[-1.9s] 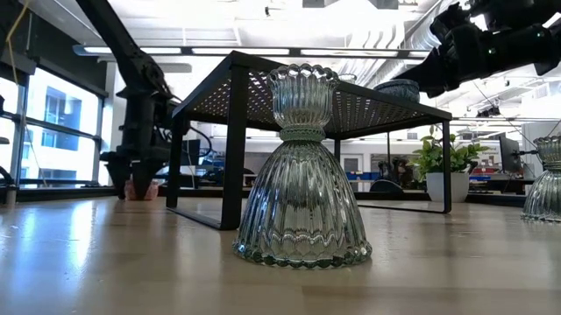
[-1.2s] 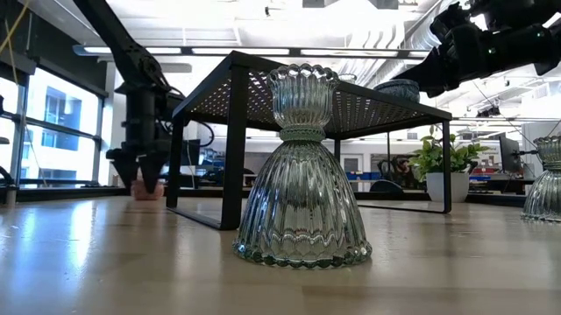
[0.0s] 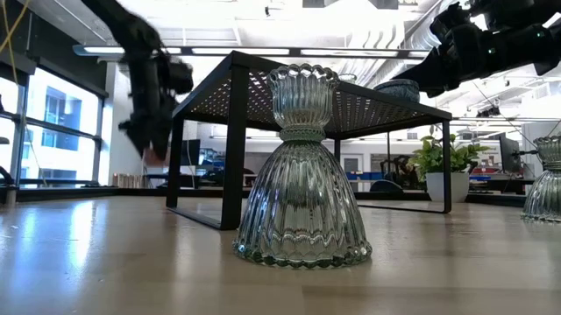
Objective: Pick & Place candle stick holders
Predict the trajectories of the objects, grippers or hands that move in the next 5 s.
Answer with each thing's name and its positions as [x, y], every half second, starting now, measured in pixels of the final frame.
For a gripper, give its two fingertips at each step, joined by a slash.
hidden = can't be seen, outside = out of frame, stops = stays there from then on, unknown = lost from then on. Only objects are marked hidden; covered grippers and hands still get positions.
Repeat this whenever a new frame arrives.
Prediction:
red patterned ceramic pot: [156, 156] [213, 58] [280, 60] [289, 58] [292, 61] [286, 66] hidden hidden hidden hidden hidden
robot's left gripper: [148, 160]/[161, 158] [212, 74]/[217, 60] [271, 87]/[273, 71] [281, 91]/[283, 70] [280, 95]/[283, 74] [280, 93]/[280, 69] [265, 102]/[264, 78] [255, 67]/[241, 36] [210, 34]/[205, 28] [193, 62]/[192, 62] [189, 85]/[188, 84]
robot's right gripper: [387, 83]/[387, 83] [386, 79]/[386, 79] [386, 76]/[386, 76] [386, 76]/[386, 76] [386, 76]/[386, 76] [386, 76]/[386, 76] [386, 76]/[386, 76] [386, 76]/[386, 76] [385, 51]/[385, 51] [324, 8]/[324, 9] [281, 36]/[286, 55]

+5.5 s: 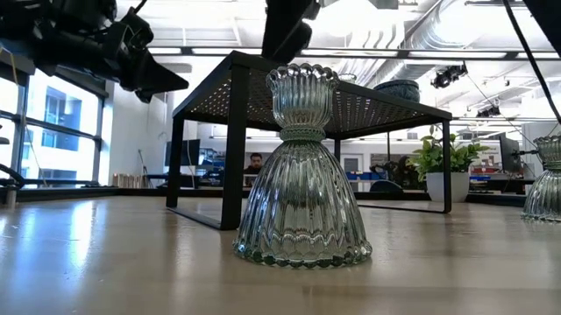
red patterned ceramic pot: hidden hidden [293, 61] [307, 64] [332, 68] [356, 73] [360, 83] stops
robot's left gripper: [188, 84]/[188, 84] [188, 84]/[188, 84] [188, 85]/[188, 84] [188, 86]/[188, 86] [187, 86]/[187, 85] [187, 84]/[187, 84] [187, 85]/[187, 84] [187, 85]/[187, 84] [187, 86]/[187, 85] [185, 86]/[184, 85] [186, 62]/[186, 62]
robot's right gripper: [267, 58]/[271, 76] [267, 73]/[270, 88] [273, 69]/[276, 86] [328, 46]/[326, 65] [341, 49]/[340, 62] [350, 64]/[352, 78] [352, 80]/[353, 90] [354, 81]/[354, 90] [348, 42]/[349, 54] [394, 19]/[389, 34] [520, 70]/[520, 71]

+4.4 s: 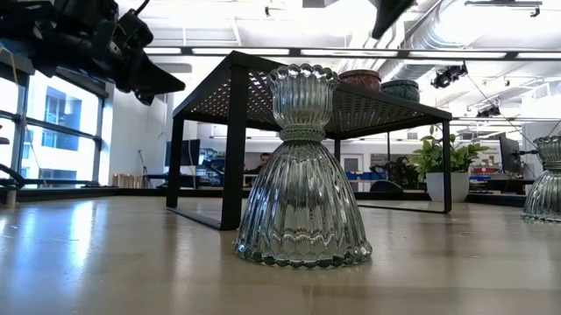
ribbed glass candlestick holder: [552, 179] [552, 179] [552, 179] [552, 179] [551, 179] [551, 178] [545, 159] [517, 93] [462, 21] [387, 0] hidden
robot's left gripper: [185, 86]/[184, 86] [187, 64]/[187, 64] [178, 57]/[178, 57] [174, 56]/[173, 55] [174, 57]/[173, 56] [174, 57]/[173, 57] [168, 58]/[166, 56] [170, 0]/outside outside outside outside
robot's right gripper: [384, 20]/[378, 37] [498, 43]/[497, 45] outside [547, 111]/[556, 116] [559, 149]/outside [552, 151]/[557, 150] [545, 131]/[548, 134] [520, 49]/[517, 68] outside outside outside

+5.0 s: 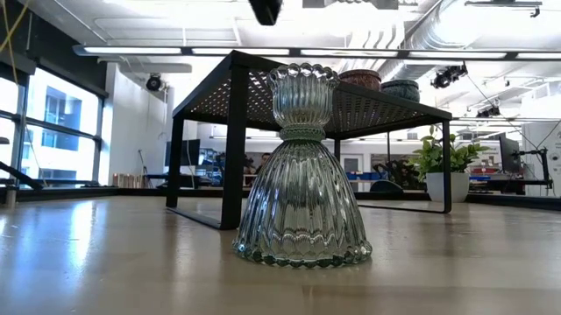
ribbed glass candlestick holder: hidden hidden [312, 0] [289, 25] [274, 48] [269, 65] [270, 73] [270, 82] stops
robot's left gripper: outside outside outside outside [291, 48]/[293, 41] [281, 62]/[283, 57] [288, 77]/[290, 72] [287, 82]/[289, 77] [283, 89]/[288, 81] [257, 77]/[258, 68] [202, 39]/[201, 38]

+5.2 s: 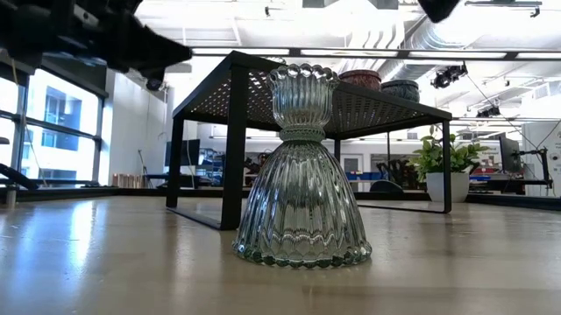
purple floral ceramic pot: hidden hidden hidden hidden hidden hidden hidden [538, 201] [494, 176] [490, 179] [474, 125]
robot's right gripper: outside outside outside outside outside outside outside [554, 196]/[526, 203] [492, 161]/[477, 175] [483, 162]/[470, 176] [487, 141]/[472, 167]

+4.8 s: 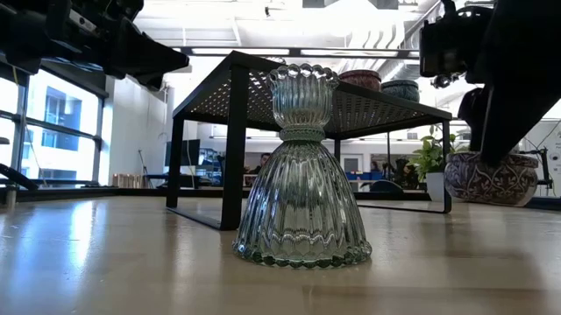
purple floral ceramic pot: [491, 179] [449, 45] [330, 22] [321, 41] [312, 60] [309, 72] stops
robot's left gripper: [187, 60]/[187, 59] [187, 60]/[187, 59] [188, 60]/[187, 59] [187, 63]/[186, 62] [187, 63]/[186, 62] [186, 63]/[185, 62] [186, 63]/[185, 62] [183, 76]/[182, 75] stops
robot's right gripper: [488, 162]/[474, 177] [451, 8]/[431, 74] outside/[327, 35] [311, 39]/[312, 64] [308, 51]/[309, 73] [306, 48]/[307, 73] [304, 53]/[306, 72] [336, 7]/[330, 21] outside outside/[377, 57] [295, 44]/[298, 100]

